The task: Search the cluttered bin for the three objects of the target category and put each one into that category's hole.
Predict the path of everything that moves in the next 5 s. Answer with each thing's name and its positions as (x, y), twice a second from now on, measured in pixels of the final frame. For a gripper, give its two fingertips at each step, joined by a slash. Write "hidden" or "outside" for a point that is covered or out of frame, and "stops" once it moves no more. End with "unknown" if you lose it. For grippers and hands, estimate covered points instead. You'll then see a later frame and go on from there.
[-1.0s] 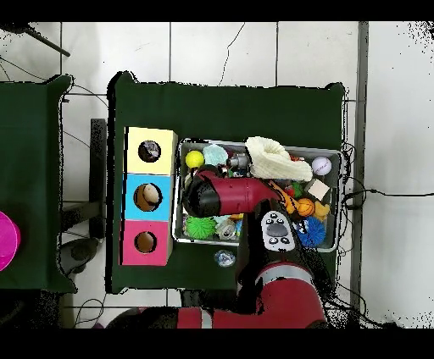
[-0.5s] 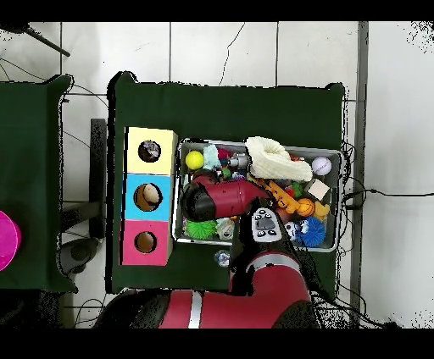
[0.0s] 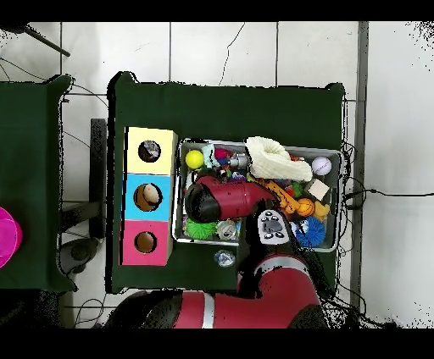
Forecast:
light blue knitted cloth: (210, 173) (220, 175) (253, 190) (276, 183) (278, 190) stops
pink plastic bucket: (6, 238) (6, 234) (4, 237) (4, 253) (4, 253) (4, 253) (4, 253) (4, 253) (4, 254) (5, 257) (5, 257)
gripper: (212, 166)/(212, 166) (230, 176)/(230, 176) (268, 179)/(268, 179) (285, 170)/(286, 169) (269, 170)/(282, 163) (242, 169)/(254, 160) (217, 178)/(228, 169) (222, 171)/(233, 162) (235, 169)/(247, 161) (250, 167)/(263, 159) (271, 158)/(284, 152)

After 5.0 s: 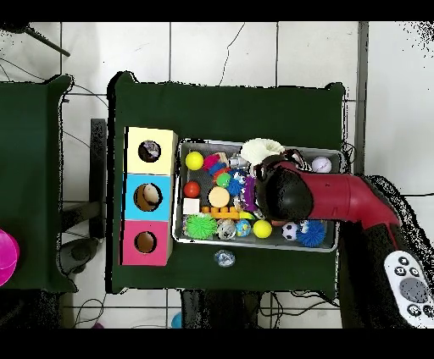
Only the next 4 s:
pink plastic bucket: (5, 257) (5, 257) (5, 257) (4, 256) (2, 250) (1, 240) hidden hidden hidden
gripper: (266, 161)/(279, 154) (270, 161)/(284, 154) (242, 172)/(256, 165) (216, 195)/(228, 189) (205, 211)/(218, 206) (197, 220)/(210, 216) (189, 222)/(202, 220) (192, 233)/(205, 230) (200, 232)/(211, 229)

